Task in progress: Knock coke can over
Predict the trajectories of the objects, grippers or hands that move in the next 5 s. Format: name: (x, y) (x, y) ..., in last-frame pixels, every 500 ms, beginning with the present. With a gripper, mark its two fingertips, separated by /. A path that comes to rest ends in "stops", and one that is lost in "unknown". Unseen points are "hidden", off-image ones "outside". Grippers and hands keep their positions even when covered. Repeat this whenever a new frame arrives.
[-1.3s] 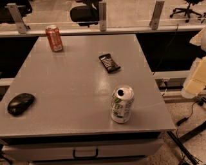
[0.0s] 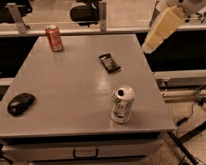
robot gripper: (147, 49)/(159, 7) (103, 36)/(116, 2) (68, 31)/(82, 2) (54, 31)/(70, 6) (49, 33)/(66, 8) (53, 33)/(68, 12) (57, 34)/(70, 15) (56, 36)/(67, 18) (53, 38)/(65, 21) (51, 39)/(61, 23) (48, 40)/(57, 26)

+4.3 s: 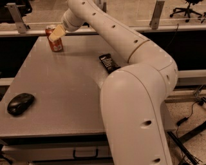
red coke can: (54, 39) (54, 39) (54, 38) (55, 37) (54, 35) (55, 36) (55, 36) (57, 39) (61, 44) (63, 46) (66, 47)
robot gripper: (51, 39)/(63, 23) (49, 39)/(59, 25) (48, 39)/(55, 29) (49, 38)/(53, 32) (49, 37)/(53, 31) (48, 37)/(55, 31) (48, 37)/(58, 31) (50, 40)/(61, 33) (54, 45)/(66, 37) (57, 48)/(69, 39) (59, 49)/(70, 39)

